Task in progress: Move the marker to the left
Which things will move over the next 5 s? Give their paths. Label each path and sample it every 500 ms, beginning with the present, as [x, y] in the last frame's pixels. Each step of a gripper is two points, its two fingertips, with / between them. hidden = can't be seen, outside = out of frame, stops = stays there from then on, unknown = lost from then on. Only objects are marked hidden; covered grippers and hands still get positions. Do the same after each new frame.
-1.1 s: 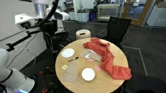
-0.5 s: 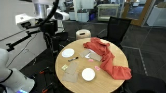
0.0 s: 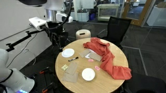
gripper: [61, 52]/[55, 46] [67, 51]/[61, 46] [71, 52]/[65, 48] [73, 53]/[67, 50] [73, 54]/[69, 51] [73, 54]/[70, 51] [74, 55]/[70, 52] [74, 58]/[71, 54] [74, 60]/[71, 56] [75, 61]/[72, 57] [75, 61]/[74, 59]

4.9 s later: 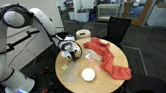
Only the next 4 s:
black and white marker: [73, 59] [73, 60] [75, 56] [76, 53] [78, 49] [77, 49] stops
gripper: [75, 61]/[73, 59] [75, 60]/[74, 59] [77, 56]/[76, 55] [77, 51]/[76, 50] [79, 49]/[78, 49] [77, 48]/[76, 48] [78, 48]/[76, 48] [80, 46]/[75, 47] [81, 46]/[75, 46]

